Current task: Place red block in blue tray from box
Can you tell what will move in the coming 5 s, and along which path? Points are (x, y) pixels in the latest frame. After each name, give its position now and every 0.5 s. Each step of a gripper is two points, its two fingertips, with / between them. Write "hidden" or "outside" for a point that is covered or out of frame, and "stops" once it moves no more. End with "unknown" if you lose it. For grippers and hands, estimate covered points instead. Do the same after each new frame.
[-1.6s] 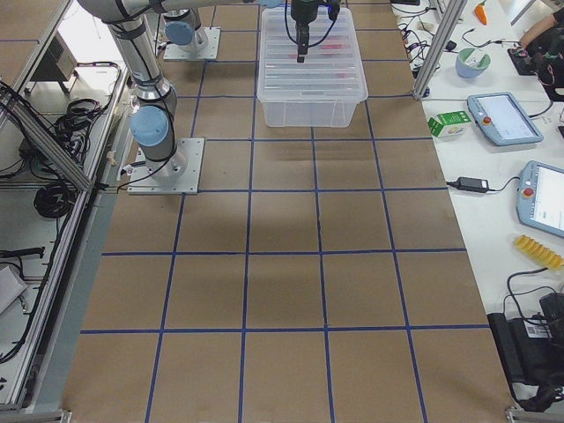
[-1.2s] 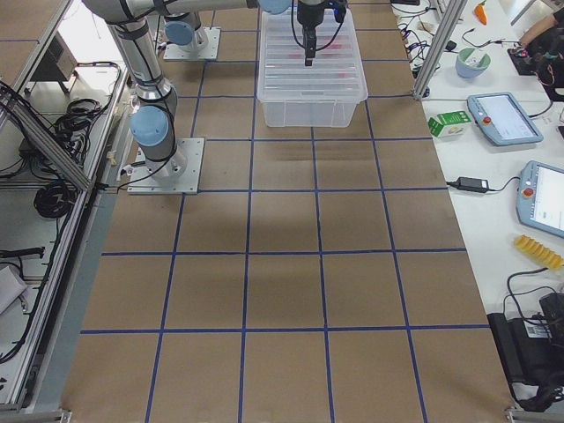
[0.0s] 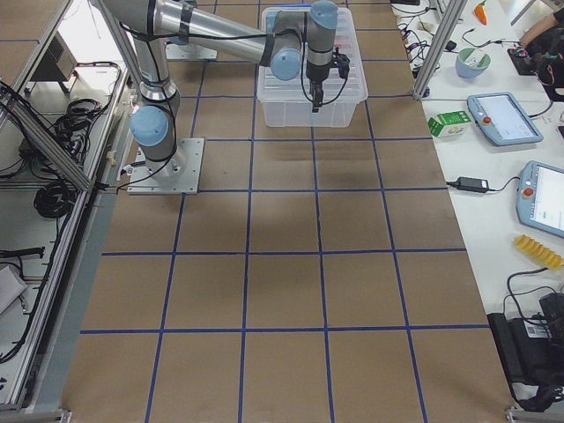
clear plastic box lid: (311, 53) (312, 61) (313, 69) (314, 75) (314, 80) (314, 84) stops
robot's left gripper: outside outside outside outside outside/(301, 5) (304, 14)/(305, 24) (300, 25)/(304, 36) (293, 38)/(299, 49) (287, 45)/(294, 56) (288, 52)/(293, 60) (296, 44)/(298, 48)
robot's right gripper: (312, 96)/(315, 114) (312, 106)/(316, 123) (315, 119)/(320, 136) (317, 132)/(321, 149) (317, 138)/(320, 156) (319, 137)/(322, 155) (322, 99)/(325, 120) (315, 60)/(316, 79) (306, 50)/(305, 67) stops

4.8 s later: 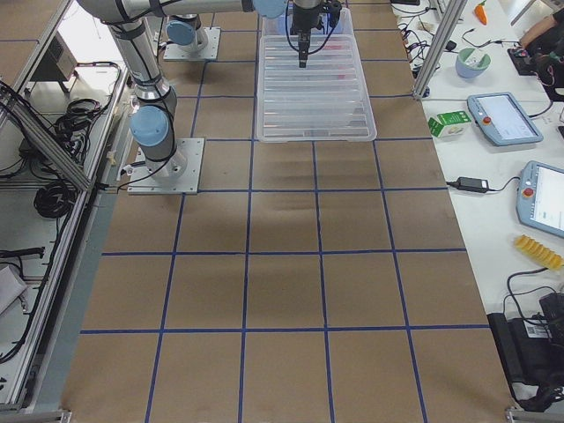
clear plastic box lid: (315, 86) (315, 86) (315, 86) (315, 86) (314, 83) (314, 76) (313, 68) (312, 58) (311, 54) stops
robot's left gripper: (291, 52)/(293, 56) (303, 22)/(305, 26) outside outside/(308, 2) (305, 15)/(305, 18) (308, 4)/(309, 11) outside outside outside stops
robot's right gripper: (304, 49)/(303, 67) (305, 50)/(304, 67) (313, 77)/(312, 96) (313, 128)/(316, 150) (307, 148)/(310, 170) (308, 145)/(310, 166) (310, 125)/(314, 144) (309, 111)/(312, 129) (310, 103)/(314, 121) (314, 63)/(317, 81) (303, 41)/(304, 58)

